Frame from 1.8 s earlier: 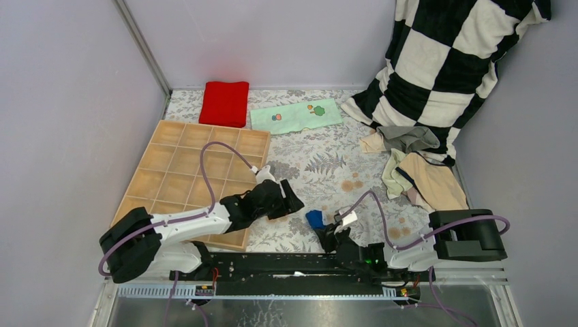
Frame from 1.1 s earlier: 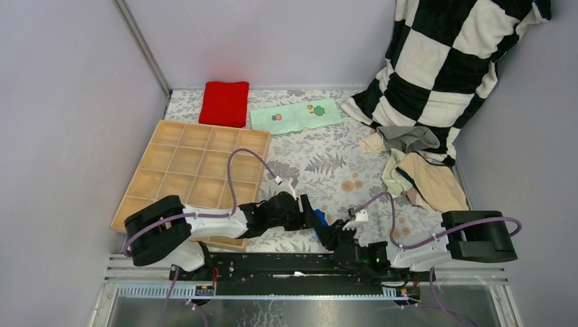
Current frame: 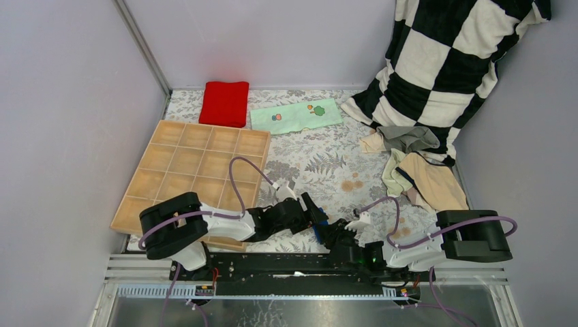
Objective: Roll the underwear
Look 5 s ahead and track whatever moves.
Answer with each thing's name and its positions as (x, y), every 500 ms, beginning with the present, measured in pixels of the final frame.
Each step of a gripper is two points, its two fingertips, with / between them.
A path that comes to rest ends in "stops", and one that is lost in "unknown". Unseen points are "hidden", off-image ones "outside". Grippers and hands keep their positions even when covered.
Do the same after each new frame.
blue rolled underwear: (321, 226) (321, 226) (321, 226) (321, 226) (320, 226) (313, 222) (306, 220) (301, 221) (300, 223) (299, 213) (297, 204)
robot's left gripper: (312, 223)/(326, 216) (314, 221)/(326, 215) (317, 220)/(325, 216) (322, 218)/(322, 218) (321, 218)/(321, 218) (310, 218)/(310, 218) (310, 211)/(310, 211) (305, 213)/(305, 213) (305, 221)/(305, 221) (306, 213)/(306, 213) (303, 198)/(303, 198)
robot's right gripper: (318, 227)/(320, 227) (318, 227)/(320, 227) (318, 226)/(320, 227) (318, 227)/(322, 229) (323, 230)/(337, 231) (318, 226)/(334, 224) (308, 228)/(323, 220) (302, 237)/(312, 219) (294, 251)/(298, 223) (287, 246)/(293, 220) (278, 222)/(290, 204)

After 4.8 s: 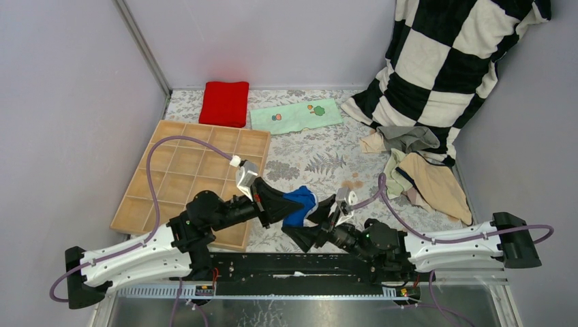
blue rolled underwear: (298, 207) (295, 199) (292, 192) (290, 197) (288, 202) (288, 208) (287, 213) (289, 214) (290, 212) (286, 204) (278, 173)
robot's left gripper: (304, 202)/(304, 202) (301, 195)/(301, 195) (291, 183)/(300, 194) (278, 182)/(290, 198) (284, 189)/(292, 209) (289, 195)/(293, 219) (295, 207)/(295, 210) (295, 204)/(295, 204) (296, 205)/(296, 205) (284, 189)/(293, 209) (246, 174)/(269, 180)
robot's right gripper: (281, 227)/(291, 209) (278, 212)/(288, 201) (282, 202)/(287, 199) (297, 184)/(301, 181) (283, 215)/(283, 210) (282, 224)/(281, 219) (282, 227)/(280, 221) (283, 224)/(282, 214) (282, 222)/(281, 210) (280, 208)/(281, 205) (274, 180)/(278, 178)

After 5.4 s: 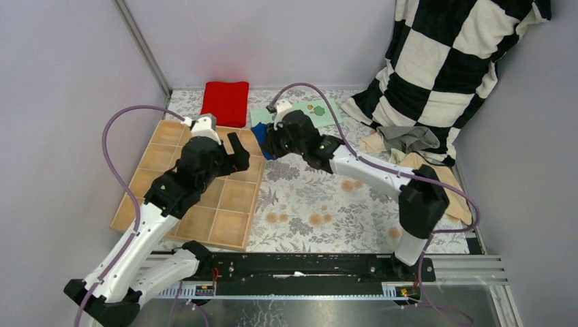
blue rolled underwear: (263, 141) (253, 134) (250, 138) stops
robot's left gripper: (222, 158)/(248, 154) (196, 163)/(220, 152) (195, 164)/(219, 154) (197, 166)/(222, 157) (199, 166)/(223, 157) (201, 166)/(225, 158) (201, 166)/(225, 158) (201, 165)/(224, 157) (209, 168)/(232, 161) (217, 173)/(239, 167) (221, 173)/(242, 168)
robot's right gripper: (263, 146)/(267, 144) (250, 140)/(253, 137) (250, 142)/(253, 139) (252, 144)/(255, 141) (251, 147)/(256, 140) (247, 149)/(258, 137) (243, 143)/(257, 128) (253, 135)/(271, 120) (303, 168)/(327, 161) (374, 159)/(398, 168) (395, 162)/(411, 169)

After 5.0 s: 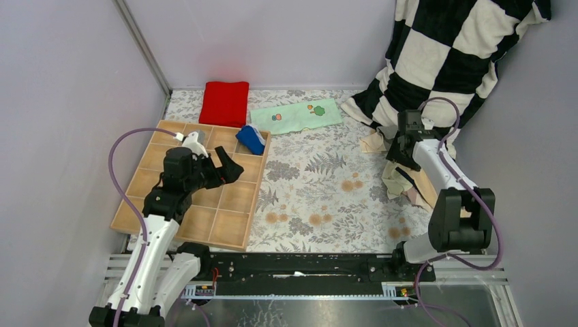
beige underwear with dark trim: (434, 185) (432, 184) (400, 174) (360, 162) (328, 159) (333, 203) (334, 213) (334, 213) (334, 213) (332, 208) (339, 204)
robot's left gripper: (221, 173)/(242, 168) (222, 172)/(243, 168) (222, 172)/(243, 168) (222, 172)/(242, 168) (213, 170)/(235, 163) (214, 171)/(235, 164) (257, 187)/(276, 187) (278, 200)/(298, 199) (301, 213)/(312, 214) (308, 199)/(308, 199) (319, 201)/(319, 201)
robot's right gripper: (395, 162)/(412, 168) (403, 160)/(414, 164) (416, 153)/(416, 153) (431, 91)/(431, 91) (328, 124)/(328, 124) (356, 196)/(368, 199) (351, 189)/(367, 193) (356, 211)/(371, 218) (359, 218)/(374, 226) (356, 215)/(366, 220) (358, 195)/(370, 203)

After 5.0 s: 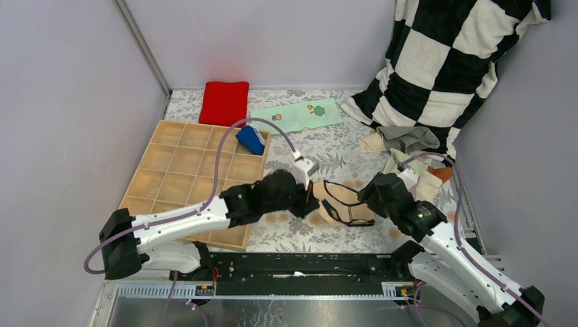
beige underwear with dark trim: (340, 204) (327, 221) (327, 221) (327, 221) (327, 221) (327, 221) (325, 213) (323, 197) stops
robot's left gripper: (319, 206)/(319, 206) (300, 238)/(317, 252) (285, 205)/(308, 208) (298, 192)/(315, 199) (306, 187)/(319, 195) (314, 189)/(318, 193) (310, 181)/(310, 181) (312, 160)/(318, 164) (285, 151)/(302, 155) (279, 209)/(298, 209) (280, 217)/(299, 214)
robot's right gripper: (359, 193)/(371, 201) (362, 194)/(375, 203) (355, 202)/(371, 210) (359, 207)/(374, 217) (360, 201)/(375, 211) (360, 202)/(375, 211) (359, 202)/(375, 212) (359, 200)/(375, 209) (364, 191)/(378, 200) (364, 189)/(376, 197) (365, 194)/(367, 196)

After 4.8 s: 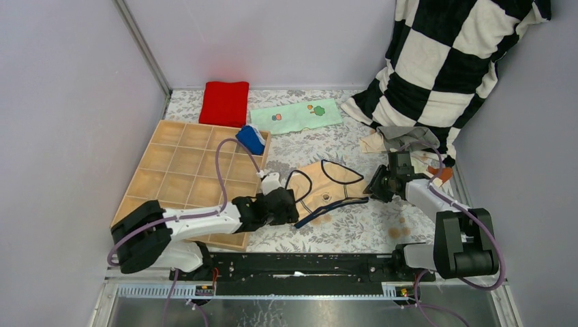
robot's left gripper: (279, 216)/(298, 214) (281, 215)/(300, 213) (280, 213)/(299, 211) (275, 202)/(292, 197) (281, 207)/(294, 203) (284, 207)/(296, 203) (286, 208)/(297, 204) (287, 208)/(294, 206) (289, 208)/(289, 208) (287, 202)/(287, 202) (280, 200)/(280, 200)
robot's right gripper: (364, 191)/(371, 195) (369, 197)/(369, 197) (372, 200)/(379, 208) (348, 193)/(358, 195) (302, 224)/(313, 216) (284, 224)/(294, 213) (291, 229)/(299, 217) (296, 222)/(299, 218) (299, 219)/(299, 219) (288, 221)/(288, 221) (281, 221)/(281, 221)

